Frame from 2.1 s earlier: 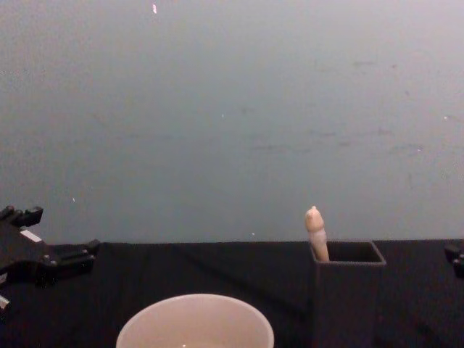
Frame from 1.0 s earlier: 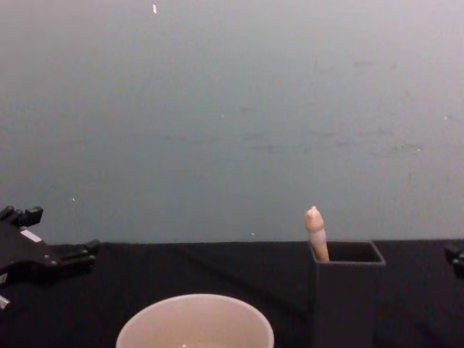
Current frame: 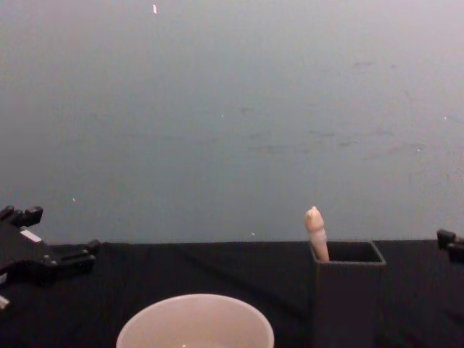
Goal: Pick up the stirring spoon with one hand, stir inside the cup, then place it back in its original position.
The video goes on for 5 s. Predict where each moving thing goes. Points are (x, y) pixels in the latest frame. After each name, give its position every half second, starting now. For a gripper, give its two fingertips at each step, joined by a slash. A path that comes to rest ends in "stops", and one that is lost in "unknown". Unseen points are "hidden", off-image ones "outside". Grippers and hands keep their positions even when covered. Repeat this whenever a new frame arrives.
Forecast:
wooden-handled metal spoon: (328, 276) (328, 276) (328, 276) (328, 276) (328, 276) (328, 276) (328, 276) (328, 276) (328, 276) (328, 275) (328, 261)
robot's right gripper: (446, 239)/outside (414, 212)/(461, 189) (360, 231)/(402, 205) (319, 240)/(363, 213) (299, 241)/(344, 215) (296, 241)/(341, 217) (292, 244)/(337, 220) (291, 246)/(335, 221) (299, 240)/(326, 225) (310, 235)/(320, 229) (314, 225)/(323, 220)

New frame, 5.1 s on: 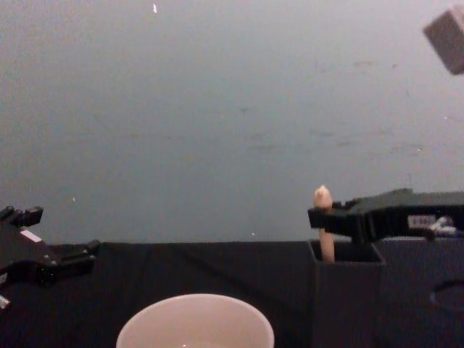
wooden-handled metal spoon: (328, 258) (344, 186) (339, 140) (302, 135) (267, 164) (232, 214) (197, 264) (185, 289) (196, 282) (216, 281) (207, 296)
robot's right gripper: (316, 215)/(326, 210) (339, 141)/(349, 138) (352, 75)/(363, 74) (319, 71)/(330, 69) (247, 105)/(259, 102) (204, 175)/(217, 169) (184, 221)/(197, 213) (170, 248)/(183, 240) (183, 241)/(195, 233) (210, 232)/(222, 225) (219, 249)/(231, 241)

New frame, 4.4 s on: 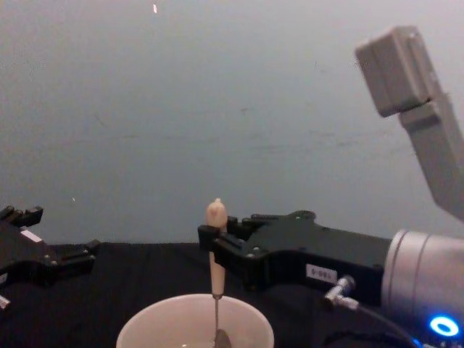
wooden-handled metal spoon: (218, 278) (209, 293) (200, 309) (199, 301) (199, 287) (207, 295) (214, 303) (211, 301) (200, 291) (206, 282) (222, 283)
robot's right gripper: (206, 234)/(218, 227) (220, 242)/(232, 234) (197, 261)/(210, 251) (172, 258)/(185, 249) (190, 244)/(202, 236) (213, 241)/(225, 234) (218, 256)/(231, 248) (188, 262)/(202, 254) (177, 253)/(190, 245) (195, 239)/(207, 233) (221, 234)/(233, 228)

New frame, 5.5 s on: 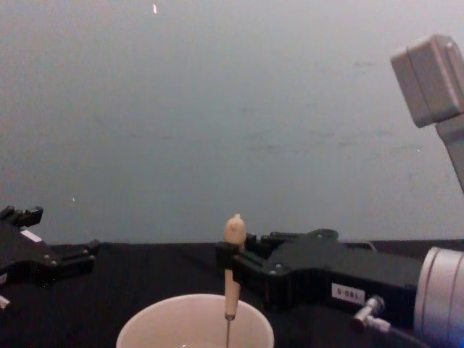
wooden-handled metal spoon: (231, 297) (206, 306) (195, 293) (205, 278) (215, 243) (255, 191) (316, 147) (339, 155) (348, 183) (349, 223) (344, 251)
robot's right gripper: (225, 251)/(237, 244) (196, 261)/(209, 252) (184, 247)/(197, 240) (200, 235)/(213, 228) (206, 201)/(219, 196) (245, 118)/(259, 115) (323, 79)/(336, 77) (352, 99)/(365, 96) (348, 132)/(362, 130) (343, 182)/(357, 178) (336, 210)/(349, 206)

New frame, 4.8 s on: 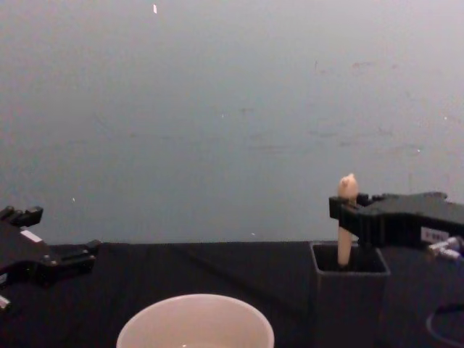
wooden-handled metal spoon: (344, 249) (343, 254) (327, 274) (328, 278) stops
robot's right gripper: (338, 204)/(351, 201) (336, 209)/(349, 205) (321, 211)/(360, 200) (310, 214)/(372, 197) (328, 175)/(389, 164) (397, 200)/(458, 188) (397, 251)/(455, 236) (397, 249)/(455, 234) stops

